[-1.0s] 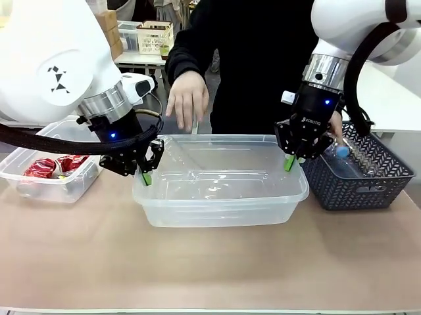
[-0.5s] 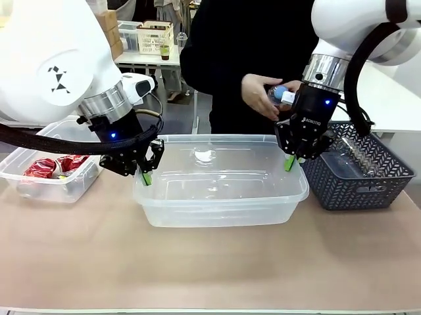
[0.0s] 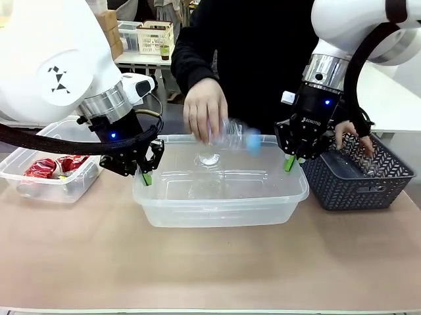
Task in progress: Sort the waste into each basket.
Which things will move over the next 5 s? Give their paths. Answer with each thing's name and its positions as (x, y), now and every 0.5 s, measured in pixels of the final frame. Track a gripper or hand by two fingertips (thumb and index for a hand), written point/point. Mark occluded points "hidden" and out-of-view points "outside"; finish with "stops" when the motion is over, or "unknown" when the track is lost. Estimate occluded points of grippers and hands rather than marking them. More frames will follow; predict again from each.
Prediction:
clear plastic bin: (220, 180) (220, 180) (220, 180) (220, 180) (220, 180) (220, 180) (220, 176) (219, 157) (220, 151) stops
small bottle with blue cap: (230, 135) (214, 186) (212, 188) (211, 188) (210, 190) (210, 190) (210, 185) (210, 166) (212, 159) (212, 160) (212, 156)
large clear plastic bottle: (355, 156) (332, 138) (270, 97) (221, 118) (232, 168) (233, 168) (231, 164) (226, 144) (228, 138) (228, 139) (227, 135)
clear plastic cup: (207, 177) (175, 182) (172, 183) (171, 183) (170, 182) (170, 182) (171, 179) (176, 160) (180, 153) (180, 153) (180, 150)
hand on the left: (225, 126)/(216, 141) (240, 117)/(239, 131) (251, 82)/(247, 109) (237, 98)/(227, 122) (233, 133)/(233, 143) (206, 126)/(203, 131) (191, 112)/(198, 128) (160, 103)/(177, 137) (165, 113)/(175, 139) stops
hand on the right: (339, 147)/(370, 156) (328, 139)/(361, 157) outside outside (339, 108)/(342, 113) (342, 105)/(344, 113) outside (263, 103)/(249, 137) (257, 113)/(252, 137) (257, 115)/(254, 138) (257, 111)/(254, 135)
robot's left gripper: (150, 182)/(148, 182) (149, 182)/(148, 182) (149, 182)/(148, 182) (149, 182)/(148, 182) (149, 182)/(148, 182) (149, 182)/(148, 182) (150, 182)/(149, 183) (159, 157)/(158, 158) (163, 153)/(162, 154) (162, 154)/(161, 154) (173, 148)/(149, 154)
robot's right gripper: (289, 172)/(286, 171) (289, 172)/(286, 171) (289, 172)/(286, 171) (289, 172)/(286, 171) (288, 172)/(286, 171) (288, 172)/(286, 171) (288, 172)/(286, 171) (277, 147)/(274, 146) (276, 144)/(274, 143) (277, 144)/(275, 144) (286, 142)/(265, 137)

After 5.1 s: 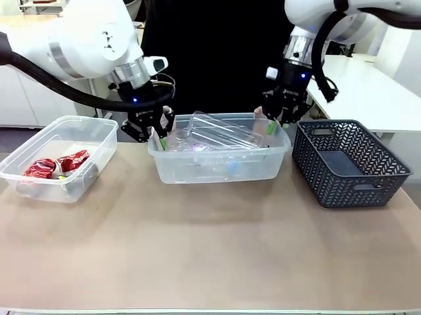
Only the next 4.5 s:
clear plastic bin: (219, 148) (212, 142) (207, 142) (206, 144) (208, 146) (203, 141) (197, 124) (169, 141) (136, 167) (136, 167)
small bottle with blue cap: (212, 155) (207, 150) (201, 150) (201, 152) (203, 154) (199, 148) (189, 130) (169, 142) (145, 162) (145, 162)
large clear plastic bottle: (226, 135) (220, 129) (216, 130) (215, 131) (217, 134) (212, 129) (207, 113) (180, 135) (149, 167) (149, 167)
clear plastic cup: (180, 149) (174, 144) (170, 144) (169, 146) (172, 148) (168, 143) (166, 111) (153, 121) (137, 142) (137, 142)
hand on the left: (166, 109)/(172, 136) (157, 109)/(164, 133) (155, 109)/(163, 132) (156, 111)/(163, 132) (159, 113)/(165, 134) (155, 109)/(160, 129) (155, 91)/(151, 107) (149, 102)/(143, 112) (142, 119)/(137, 125) outside
hand on the right: (257, 110)/(255, 134) (250, 107)/(248, 130) (245, 107)/(244, 130) (244, 109)/(243, 132) (246, 111)/(244, 134) (239, 106)/(240, 128) (245, 107)/(240, 140) (223, 125)/(218, 157) (193, 148)/(191, 175) (236, 144)/(237, 157)
robot's left gripper: (174, 145)/(148, 151) (166, 118)/(136, 127) (165, 114)/(135, 127) (165, 111)/(135, 124) (165, 103)/(135, 117) (86, 23)/(79, 72) (60, 31)/(65, 80) (58, 33)/(62, 82) stops
robot's right gripper: (288, 136)/(261, 130) (287, 116)/(261, 108) (296, 115)/(269, 105) (295, 115)/(268, 106) (294, 110)/(267, 97) (349, 16)/outside (405, 35)/outside (403, 27)/outside stops

